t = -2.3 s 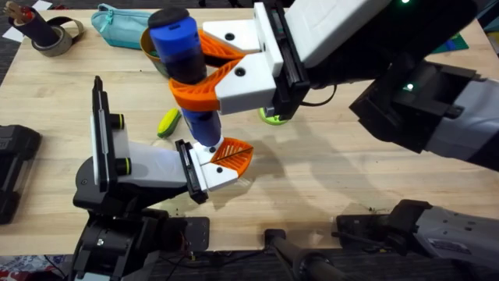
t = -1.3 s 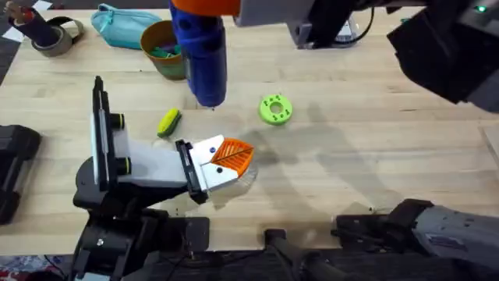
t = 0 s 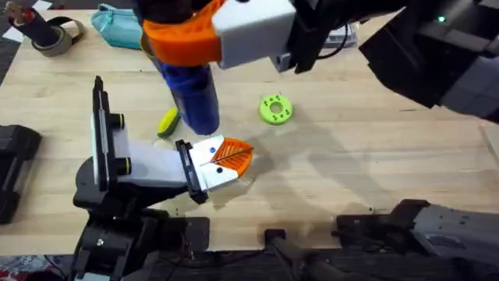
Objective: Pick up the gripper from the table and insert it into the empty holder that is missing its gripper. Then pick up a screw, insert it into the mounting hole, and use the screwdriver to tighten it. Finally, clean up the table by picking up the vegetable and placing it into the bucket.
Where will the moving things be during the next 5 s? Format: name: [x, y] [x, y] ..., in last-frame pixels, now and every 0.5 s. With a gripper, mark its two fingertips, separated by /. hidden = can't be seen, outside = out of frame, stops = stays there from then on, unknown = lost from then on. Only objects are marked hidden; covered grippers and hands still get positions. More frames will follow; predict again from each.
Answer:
blue electric screwdriver: [181, 52] [179, 61] [183, 72] [185, 79] [185, 82] [184, 83] [184, 84] [185, 88] [186, 91] [185, 90] [206, 74]
robot's right gripper: [138, 25]/[138, 23] [142, 52]/[142, 50] [156, 73]/[155, 71] [163, 83]/[162, 82] [160, 88]/[159, 86] [160, 88]/[159, 86] [160, 88]/[160, 87] [161, 95]/[161, 93] [161, 97]/[161, 95] [162, 98]/[162, 97] [153, 43]/[152, 42]

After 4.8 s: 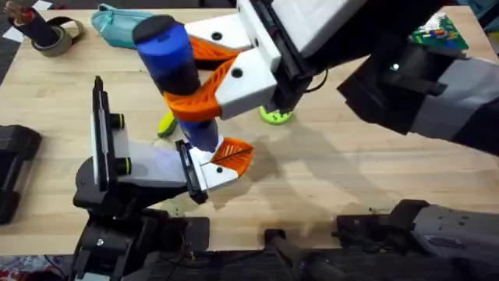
blue electric screwdriver: [182, 86] [241, 57] [299, 29] [331, 44] [344, 82] [353, 91] [351, 91] [349, 93] stops
robot's left gripper: [253, 150]/[253, 150] [253, 150]/[253, 150] [253, 150]/[253, 150] [253, 150]/[253, 150] [253, 150]/[253, 150] [253, 150]/[253, 150] [253, 150]/[253, 150] [253, 150]/[253, 150] [253, 150]/[253, 150] [241, 126]/[262, 166] [189, 94]/[226, 105]
robot's right gripper: [159, 90]/[158, 88] outside outside [319, 40]/[319, 39] [324, 75]/[324, 75] [335, 88]/[335, 88] [334, 86]/[334, 86] [329, 104]/[337, 80] [339, 83]/[354, 53] [345, 55]/[376, 21] [365, 55]/[402, 23]

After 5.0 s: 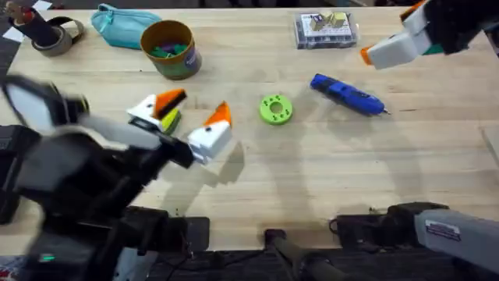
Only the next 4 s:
robot's left gripper: [189, 94]/[226, 105] [144, 99]/[192, 100] [139, 112]/[183, 110] stops
robot's right gripper: [365, 55]/[402, 23] [366, 61]/[397, 40] [375, 63]/[409, 37] stops

